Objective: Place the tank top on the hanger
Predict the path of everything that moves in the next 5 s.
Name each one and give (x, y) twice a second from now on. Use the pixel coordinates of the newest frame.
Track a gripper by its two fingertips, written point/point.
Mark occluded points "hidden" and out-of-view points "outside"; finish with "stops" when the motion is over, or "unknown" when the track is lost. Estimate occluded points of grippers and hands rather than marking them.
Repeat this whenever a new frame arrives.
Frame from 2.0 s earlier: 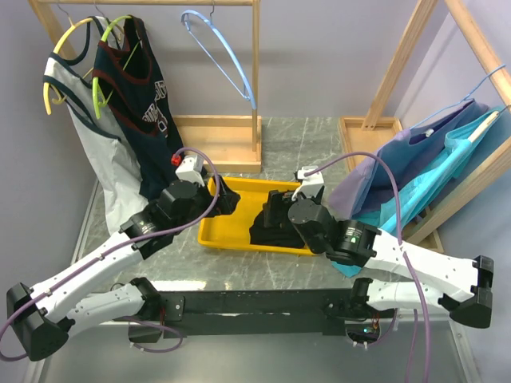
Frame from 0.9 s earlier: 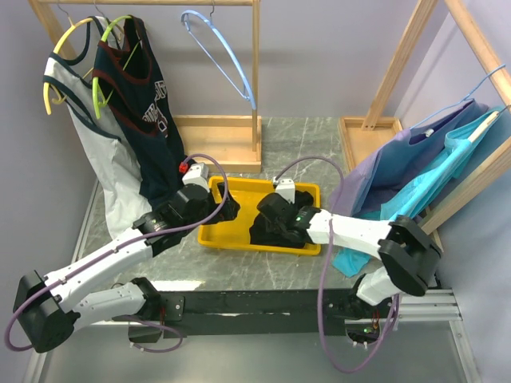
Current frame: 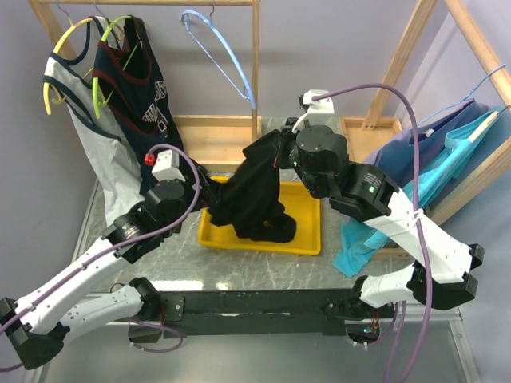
black tank top: (254, 197) (261, 196) (262, 200) (262, 202) (263, 203) (259, 202) (254, 202) (250, 196) (245, 181) (254, 176) (262, 203)
robot's left gripper: (191, 190)/(218, 184) (196, 192)/(224, 187) (213, 194)/(239, 192) (241, 211)/(263, 213) (248, 211)/(248, 211) (205, 181)/(224, 177) (241, 222)/(262, 227) (254, 224)/(254, 224) (236, 149)/(236, 149) (225, 133)/(225, 133) (218, 193)/(238, 192)
robot's right gripper: (275, 137)/(275, 137) (238, 141)/(255, 139) (291, 208)/(303, 208) (293, 217)/(308, 218) (296, 217)/(296, 217) (292, 186)/(296, 187) (289, 214)/(303, 216) (292, 215)/(292, 215) (298, 141)/(298, 141) (322, 106)/(322, 106) (296, 146)/(296, 146)

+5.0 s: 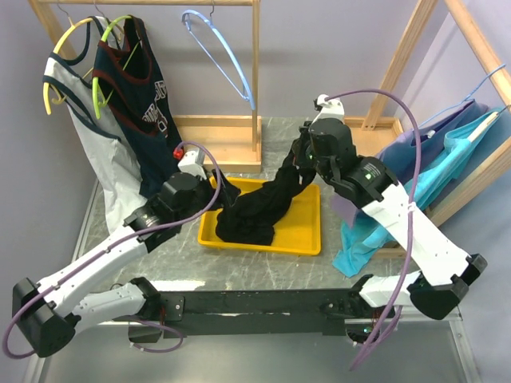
black tank top: (263, 205) (260, 216) stops
light blue plastic hanger: (219, 54) (219, 54) (219, 54) (219, 54) (219, 54) (219, 53) (218, 51) (214, 47) (214, 48) (216, 98) (234, 169)
robot's left gripper: (218, 191)/(239, 190) (247, 186)/(260, 189) (215, 197)/(232, 194) (203, 107)/(226, 99) (220, 64)/(247, 59) (232, 72)/(256, 70) (234, 74)/(241, 73) (229, 70)/(232, 69) (220, 75)/(224, 75) (202, 128)/(206, 128) (201, 198)/(203, 200)
robot's right gripper: (295, 146)/(295, 146) (279, 182)/(279, 182) (239, 185)/(258, 182) (272, 178)/(294, 178) (276, 190)/(297, 190) (277, 195)/(298, 195) (277, 195)/(298, 195) (276, 195)/(297, 195) (274, 196)/(296, 196) (281, 205)/(299, 205) (294, 221)/(305, 222)

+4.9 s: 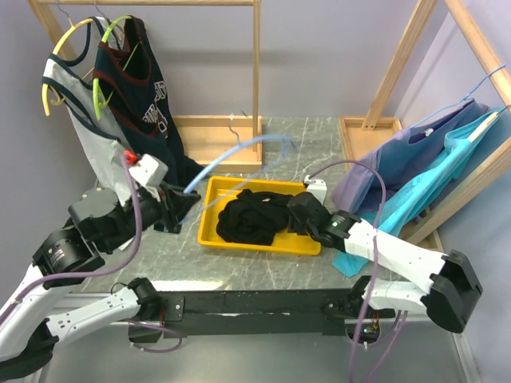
light blue plastic hanger: (235, 164) (232, 197) (239, 206) (247, 210) (246, 206) (257, 195) (266, 182) (269, 183) (271, 184) (272, 184) (273, 192)
robot's left gripper: (198, 192)/(201, 194) (199, 216)/(201, 218) (202, 224)/(204, 226) (214, 220)/(216, 222) (219, 215)/(221, 217) (225, 212)/(227, 214) (234, 206)/(236, 208) (237, 205)/(239, 207) (240, 210)/(242, 211) (239, 210)/(241, 212) (215, 189)/(236, 196)
robot's right gripper: (291, 222)/(305, 223) (303, 216)/(311, 217) (304, 207)/(309, 208) (306, 201)/(306, 201) (301, 194)/(301, 194) (292, 170)/(292, 170) (288, 165)/(288, 165) (272, 177)/(290, 173) (255, 166)/(274, 159) (263, 162)/(272, 160) (275, 166)/(277, 166)

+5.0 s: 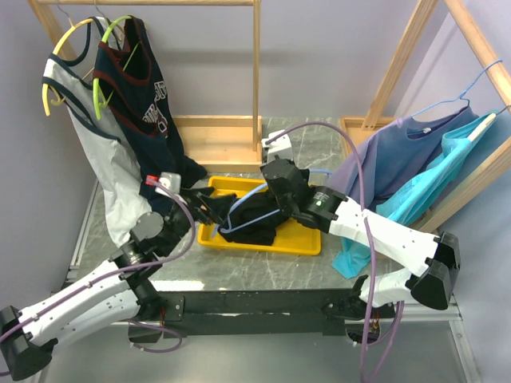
black tank top: (260, 214) (260, 214) (260, 214) (260, 214) (260, 214) (261, 213) (261, 209) (262, 206) stops
light blue plastic hanger: (273, 193) (275, 203) (275, 203) (275, 204) (275, 204) (275, 200) (276, 185) (278, 172) (280, 167) stops
robot's left gripper: (213, 187)/(234, 193) (207, 163)/(218, 159) (252, 189)/(260, 188) (262, 194)/(269, 194) (265, 197)/(270, 197) (258, 194)/(258, 194) (236, 192)/(236, 192) (222, 186)/(222, 186) (215, 191)/(215, 191) (213, 187)/(213, 187) (213, 180)/(213, 180)
robot's right gripper: (275, 168)/(277, 167) (278, 177)/(281, 177) (281, 178)/(284, 178) (280, 179)/(283, 179) (280, 180)/(283, 179) (282, 177)/(285, 176) (293, 159)/(296, 158) (297, 148)/(300, 148) (301, 142)/(303, 142) stops

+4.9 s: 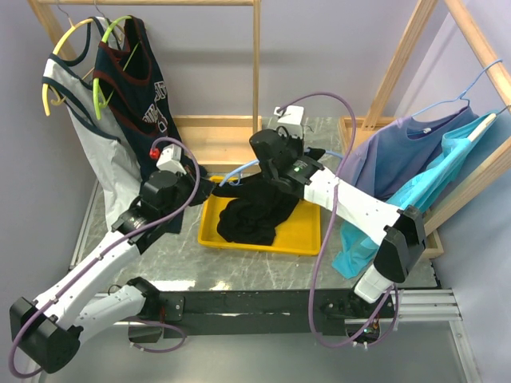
black tank top: (262, 202) (263, 202) (263, 203) (262, 200) (261, 197) (258, 189) (255, 183) (255, 168) (252, 188) (252, 196) (252, 196)
light blue plastic hanger: (281, 166) (286, 165) (286, 166) (285, 161) (284, 154) (271, 146) (266, 133) (264, 104) (253, 142) (247, 155) (247, 157)
robot's left gripper: (213, 183)/(213, 183) (212, 178)/(212, 178) (213, 185)/(213, 185) (212, 187)/(212, 187) (213, 173)/(213, 173) (223, 147)/(223, 147) (227, 132)/(238, 130) (180, 92)/(197, 98) (196, 140)/(211, 147) (207, 164)/(219, 172) (220, 172)/(227, 177)
robot's right gripper: (302, 141)/(304, 141) (310, 143)/(312, 143) (310, 143)/(312, 144) (309, 143)/(311, 144) (306, 139)/(308, 140) (287, 119)/(289, 120) (275, 107)/(277, 107) (288, 62)/(291, 63) (260, 124)/(262, 123) (254, 125)/(256, 124) (251, 125)/(253, 124)

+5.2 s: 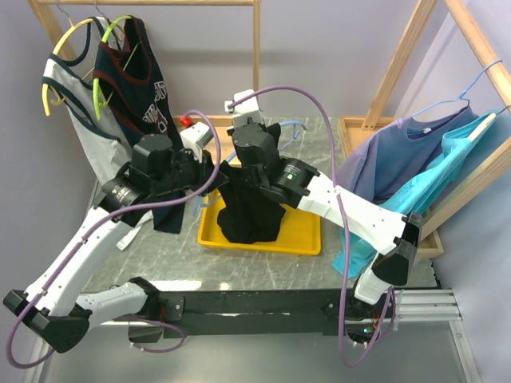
black tank top: (252, 196) (248, 196) (235, 181) (207, 134) (210, 158) (201, 139) stops
light blue plastic hanger: (248, 157) (236, 157) (210, 133) (189, 63) (191, 102) (166, 61) (171, 51) (170, 50) (170, 56) (164, 57) (161, 57)
robot's left gripper: (225, 177)/(227, 178) (216, 176)/(218, 178) (195, 149)/(198, 150) (174, 82)/(177, 82) (183, 118)/(186, 119) (160, 73)/(163, 73) (163, 62)/(166, 62) (162, 60)/(165, 59) (160, 65)/(167, 64) (122, 54)/(155, 53) (204, 116)/(231, 122)
robot's right gripper: (251, 126)/(253, 126) (231, 134)/(259, 126) (272, 128)/(307, 124) (279, 129)/(314, 125) (274, 139)/(307, 135) (271, 147)/(303, 143) (267, 150)/(299, 145) (263, 153)/(294, 148) (262, 153)/(293, 149) (258, 162)/(289, 157) (271, 176)/(300, 172)

